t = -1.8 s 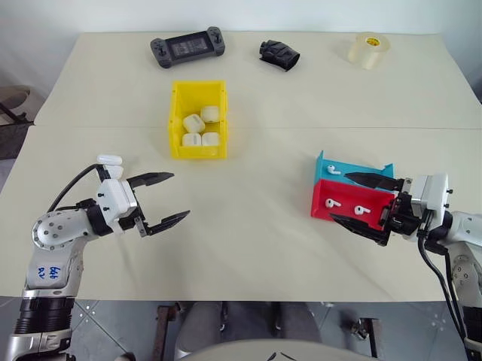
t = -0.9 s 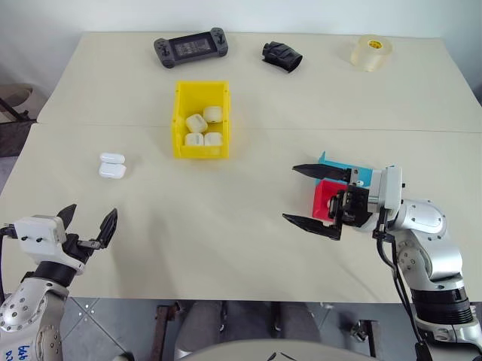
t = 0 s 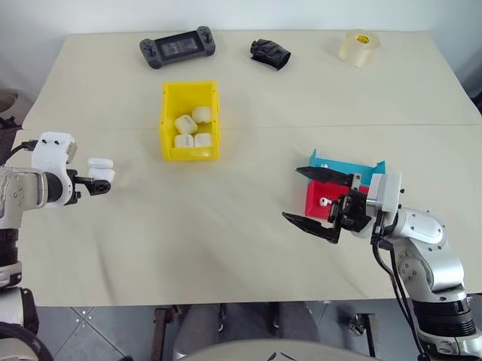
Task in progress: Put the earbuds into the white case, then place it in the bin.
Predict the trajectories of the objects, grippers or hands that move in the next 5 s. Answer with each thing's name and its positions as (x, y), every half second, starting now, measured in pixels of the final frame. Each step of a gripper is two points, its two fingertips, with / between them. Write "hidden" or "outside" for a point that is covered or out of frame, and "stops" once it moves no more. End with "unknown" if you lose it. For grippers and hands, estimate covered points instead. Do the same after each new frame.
white earbud charging case: (100, 170) (100, 170) (109, 173) (129, 181) (206, 203) (277, 209) (296, 210) (299, 214) (299, 222) stops
red and blue tray: (347, 190) (347, 190) (347, 189) (348, 190) (353, 192) stops
left gripper: (96, 172)/(111, 187) (106, 167)/(120, 180) (112, 172)/(126, 184) (129, 181)/(142, 195) (204, 192)/(217, 225) (276, 191)/(286, 234) (295, 191)/(302, 233) (299, 195)/(305, 237) (300, 202)/(304, 244) stops
right gripper: (296, 169)/(282, 213) (291, 167)/(277, 212) (290, 169)/(275, 213) (296, 169)/(280, 212) (347, 171)/(326, 213) (408, 194)/(381, 232) (405, 204)/(384, 239) (369, 196)/(359, 232) (365, 198)/(359, 230) (359, 201)/(356, 220) (358, 205)/(357, 215)

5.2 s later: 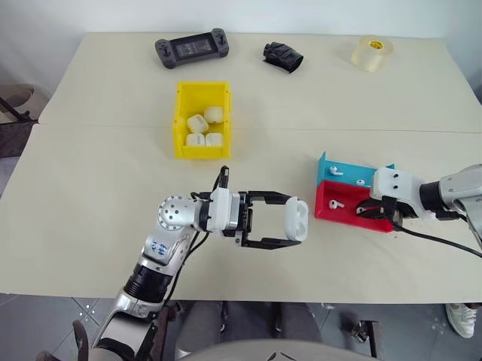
white earbud charging case: (297, 220) (290, 210) (285, 197) (288, 186) (291, 187) (292, 190) (293, 191) (292, 190) (286, 183) (285, 186) (285, 190)
white earbud: (363, 211) (340, 168) (324, 155) (309, 156) (306, 159) (305, 168) (306, 176) (306, 182) (299, 173) (295, 175) (292, 182)
left gripper: (298, 199)/(301, 241) (291, 191)/(297, 234) (285, 180)/(294, 222) (286, 170)/(298, 213) (289, 171)/(300, 214) (291, 174)/(300, 216) (292, 176)/(300, 218) (291, 175)/(299, 216) (285, 169)/(294, 208) (285, 171)/(294, 212) (284, 175)/(292, 216)
right gripper: (357, 206)/(356, 214) (337, 162)/(333, 174) (322, 147)/(315, 158) (308, 147)/(300, 157) (305, 150)/(297, 160) (306, 158)/(297, 170) (307, 168)/(298, 180) (308, 173)/(300, 186) (300, 163)/(292, 176) (298, 163)/(289, 178) (331, 164)/(314, 193)

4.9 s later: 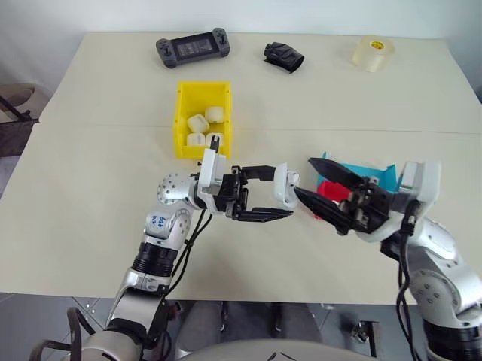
white earbud charging case: (285, 187) (282, 205) (281, 205) (281, 204) (282, 204) (282, 204) (281, 202) (282, 199) (284, 182) (287, 173) (286, 165)
white earbud: (293, 178) (287, 197) (285, 198) (286, 196) (286, 196) (285, 195) (285, 193) (285, 190) (288, 174) (292, 165) (292, 157)
white earbud: hidden (360, 182) (361, 183) (363, 184) (364, 186) (363, 183) (362, 181) (361, 172) (336, 156) (319, 146) (303, 149)
left gripper: (285, 171)/(294, 213) (281, 188)/(287, 228) (280, 190)/(288, 229) (281, 189)/(289, 227) (281, 189)/(290, 226) (281, 189)/(290, 226) (280, 187)/(289, 225) (280, 183)/(289, 221) (282, 168)/(292, 205) (284, 161)/(295, 197) (283, 154)/(296, 190)
right gripper: (308, 159)/(294, 188) (422, 181)/(395, 214) (407, 153)/(385, 185) (383, 156)/(370, 185) (369, 161)/(364, 189) (362, 169)/(359, 188) (359, 172)/(358, 185) (356, 168)/(355, 177) (333, 151)/(331, 162) (317, 140)/(312, 151) (304, 142)/(297, 152)

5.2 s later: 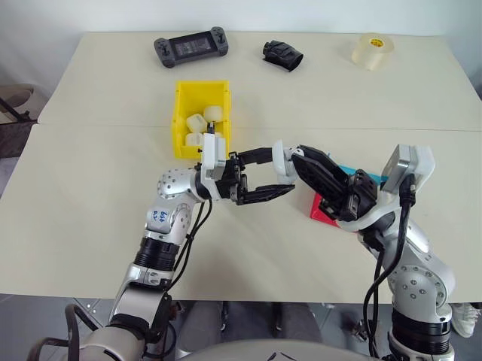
white earbud charging case: (285, 162) (282, 159) (282, 155) (261, 195) (268, 201) (234, 205) (193, 213) (153, 222) (162, 230) (176, 237) (178, 239)
white earbud: (297, 153) (293, 160) (289, 162) hidden hidden hidden hidden hidden hidden hidden hidden
left gripper: (282, 152)/(295, 187) (281, 150)/(294, 182) (279, 146)/(293, 178) (265, 181)/(262, 210) (271, 188)/(267, 217) (248, 159)/(253, 187) (222, 129)/(239, 155) (196, 99)/(224, 123) (184, 155)/(198, 188) (172, 206)/(173, 247) (185, 220)/(176, 259)
right gripper: (299, 146)/(291, 156) (295, 153)/(288, 163) (294, 162)/(281, 184) (297, 182)/(292, 190) (269, 196)/(267, 200) (299, 190)/(292, 203) (325, 178)/(310, 202) (351, 165)/(328, 201) (341, 171)/(321, 208) (329, 175)/(313, 215) (328, 197)/(319, 241)

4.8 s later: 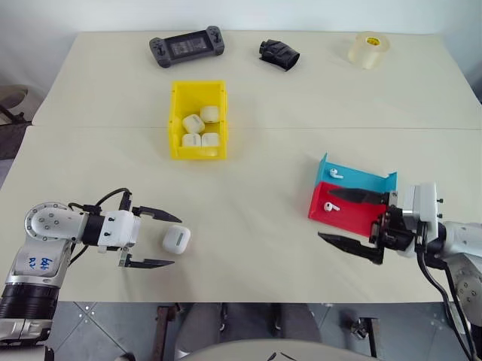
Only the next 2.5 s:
white earbud charging case: (177, 239) (179, 236) (184, 219) (194, 179) (205, 139) (212, 122)
left gripper: (182, 222)/(175, 262) (187, 218)/(180, 253) (186, 206)/(187, 234) (177, 168)/(185, 199) (168, 130)/(184, 164) (150, 135)/(168, 169)
right gripper: (328, 191)/(317, 233) (328, 203)/(319, 248) (326, 198)/(316, 243) (327, 193)/(315, 237) (328, 188)/(314, 232) (333, 187)/(317, 228)

